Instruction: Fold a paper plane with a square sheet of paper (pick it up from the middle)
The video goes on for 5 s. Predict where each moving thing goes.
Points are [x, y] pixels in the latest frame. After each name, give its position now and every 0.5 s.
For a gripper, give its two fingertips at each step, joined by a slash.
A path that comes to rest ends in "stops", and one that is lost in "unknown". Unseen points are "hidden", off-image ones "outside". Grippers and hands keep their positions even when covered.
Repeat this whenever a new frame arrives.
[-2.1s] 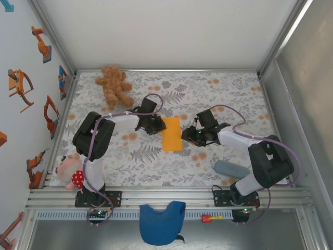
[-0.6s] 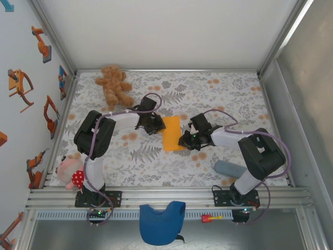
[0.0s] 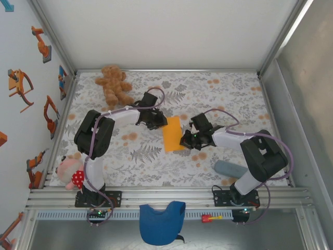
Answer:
robot's left gripper: [165, 126]/[167, 125] [164, 127]/[166, 127] [164, 127]/[166, 127] [164, 127]/[166, 127] [164, 127]/[166, 127] [164, 127]/[166, 127] [164, 127]/[166, 127] [163, 126]/[165, 125] [152, 118]/[155, 117] [158, 126]/[159, 125] [166, 134]/[166, 134]
robot's right gripper: [180, 144]/[180, 144] [178, 143]/[178, 143] [168, 137]/[168, 137] [168, 137]/[168, 137] [168, 136]/[168, 136] [168, 137]/[168, 137] [169, 137]/[169, 137] [168, 136]/[169, 137] [164, 133]/[169, 137] [168, 137]/[169, 137] [169, 137]/[169, 137]

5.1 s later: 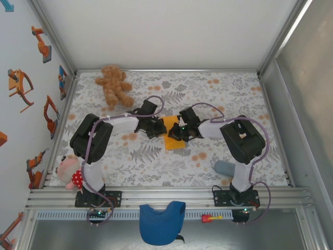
robot's left gripper: [166, 134]/[166, 134] [165, 135]/[165, 135] [165, 135]/[165, 135] [168, 129]/[169, 129] [172, 138]/[173, 137] [171, 138]/[171, 138] [171, 142]/[171, 142] [171, 144]/[171, 144] [169, 144]/[170, 143] [169, 144]/[169, 144] [160, 151]/[160, 150]

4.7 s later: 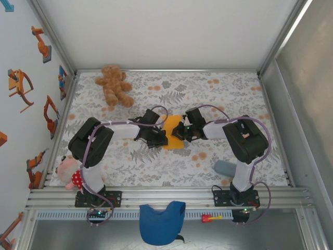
robot's left gripper: [167, 146]/[167, 146] [161, 147]/[161, 147] [166, 142]/[166, 142] [166, 143]/[166, 143] [166, 143]/[166, 143] [166, 143]/[166, 143] [167, 136]/[168, 135] stops
robot's right gripper: [172, 135]/[172, 135] [172, 135]/[172, 135] [172, 135]/[172, 135] [173, 134]/[173, 134] [170, 138]/[170, 138] [183, 128]/[183, 128] [182, 126]/[188, 130] [179, 129]/[183, 132] [178, 132]/[180, 134] [175, 132]/[177, 133] [172, 132]/[172, 132]

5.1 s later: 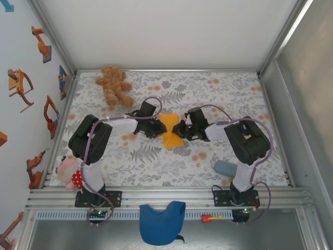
orange paper sheet: [171, 130] [168, 121] [163, 110] [161, 106] [161, 106] [161, 107] [149, 117] [137, 128] [132, 132] stops
robot's left gripper: [163, 134]/[166, 132] [152, 121]/[163, 114] [152, 119]/[160, 111] [154, 115]/[159, 109] [155, 113]/[157, 111] [154, 111]/[154, 110] [140, 114]/[142, 114] [134, 119]/[136, 119] [125, 132]/[137, 132] [125, 136]/[136, 136] [130, 137]/[134, 138]
robot's right gripper: [172, 131]/[172, 132] [169, 120]/[169, 120] [165, 110]/[165, 110] [163, 106]/[163, 106] [163, 106]/[163, 106] [171, 104]/[173, 106] [191, 104]/[197, 106] [201, 105]/[208, 107] [196, 110]/[202, 113] stops

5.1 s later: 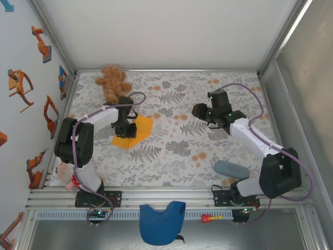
orange paper sheet: [133, 132] [134, 130] [135, 128] [138, 126] [139, 124] [141, 119] [143, 113] [144, 108] stops
robot's left gripper: [131, 137]/[133, 138] [136, 132]/[136, 132] [141, 121]/[141, 121] [141, 117]/[141, 117] [141, 118]/[141, 118] [140, 119]/[140, 119] [129, 124]/[137, 119] [134, 125]/[144, 114] [141, 120]/[148, 109] [144, 113]/[147, 108] [145, 112]/[146, 110]
robot's right gripper: [194, 111]/[200, 113] [193, 111]/[199, 113] [173, 117]/[179, 119] [157, 117]/[162, 123] [148, 116]/[150, 122] [146, 114]/[147, 115] [148, 112]/[148, 112] [149, 106]/[149, 106] [150, 102]/[150, 102] stops

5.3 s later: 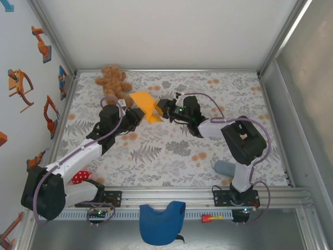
orange paper sheet: [147, 107] [141, 107] [140, 115] [149, 122] [151, 124] [152, 124] [153, 125] [166, 128] [172, 130] stops
robot's left gripper: [145, 113]/[145, 112] [140, 113]/[141, 112] [138, 115]/[139, 115] [158, 123]/[161, 124] [150, 120]/[162, 119] [124, 134]/[139, 127] [124, 135]/[139, 127] [132, 134]/[145, 126] [149, 137]/[159, 130] [158, 142]/[164, 138] [163, 140]/[167, 137]
robot's right gripper: [155, 104]/[155, 106] [176, 102]/[180, 106] [205, 104]/[210, 108] [217, 111]/[223, 115] [206, 115]/[213, 118] [159, 116]/[164, 117] [153, 122]/[157, 123] [169, 128]/[173, 128] [175, 126]/[178, 127] [176, 132]/[179, 133] [177, 132]/[179, 133]

